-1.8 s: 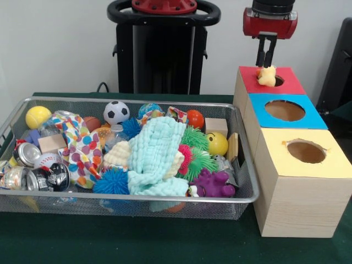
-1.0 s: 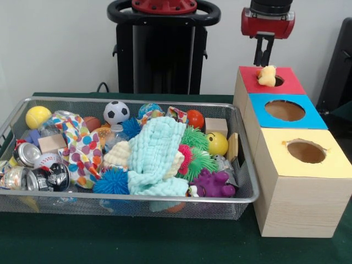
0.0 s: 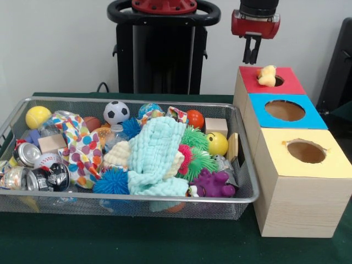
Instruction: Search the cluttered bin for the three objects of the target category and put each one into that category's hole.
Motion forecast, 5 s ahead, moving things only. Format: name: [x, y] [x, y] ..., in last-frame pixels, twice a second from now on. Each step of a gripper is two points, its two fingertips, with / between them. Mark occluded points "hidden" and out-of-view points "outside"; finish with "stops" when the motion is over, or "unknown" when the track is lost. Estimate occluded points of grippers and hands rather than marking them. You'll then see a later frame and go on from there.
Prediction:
gripper: [245, 62]/[245, 62] [253, 61]/[253, 61] [261, 61]/[261, 61] [263, 65]/[263, 65] [263, 70]/[263, 70] stops

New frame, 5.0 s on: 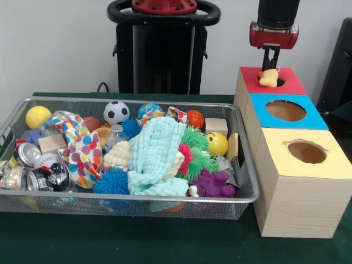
gripper: [264, 72]/[264, 72] [272, 73]/[272, 73] [283, 72]/[283, 72] [282, 74]/[282, 74] [287, 71]/[287, 71] [292, 75]/[292, 75] [288, 78]/[288, 78] [284, 75]/[284, 75] [287, 68]/[287, 68] [273, 67]/[273, 67] [245, 73]/[245, 73]

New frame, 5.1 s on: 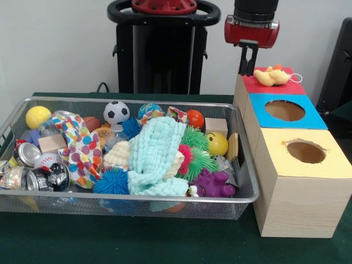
gripper: [241, 74]/[241, 74] [242, 71]/[242, 71] [244, 68]/[244, 68] [250, 62]/[250, 62] [251, 60]/[251, 60] [253, 60]/[253, 60] [257, 60]/[257, 60] [260, 60]/[260, 60] [264, 61]/[264, 61] stops

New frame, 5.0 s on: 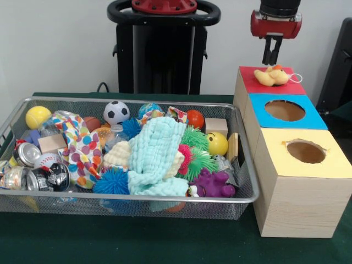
gripper: [265, 64]/[265, 64] [264, 70]/[264, 70] [264, 70]/[264, 70] [266, 71]/[266, 71] [266, 79]/[266, 79] [263, 87]/[263, 87] [260, 89]/[260, 89] [259, 90]/[259, 90] [259, 89]/[259, 89] [261, 83]/[261, 83] [261, 81]/[261, 81]

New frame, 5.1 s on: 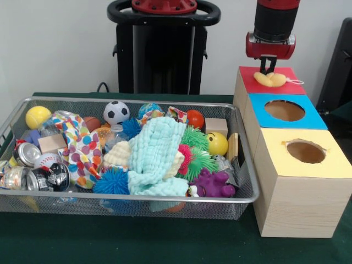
gripper: [261, 81]/[261, 81] [260, 79]/[260, 79] [261, 75]/[261, 75] [263, 71]/[263, 71] [264, 71]/[264, 71] [266, 68]/[266, 68] [268, 66]/[268, 66] [267, 67]/[267, 67] [267, 66]/[267, 66] [269, 63]/[269, 63] [271, 56]/[271, 56]

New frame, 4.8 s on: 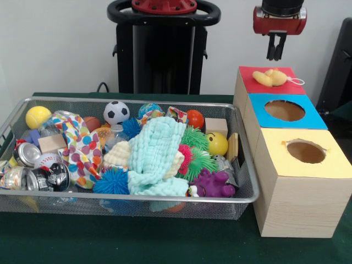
gripper: [270, 58]/[270, 58] [270, 56]/[270, 56] [274, 58]/[274, 58] [275, 63]/[275, 63] [275, 66]/[275, 66] [275, 70]/[275, 70] [274, 72]/[274, 72] [272, 73]/[272, 73] [267, 74]/[267, 74] [259, 72]/[259, 72] [257, 71]/[257, 71]

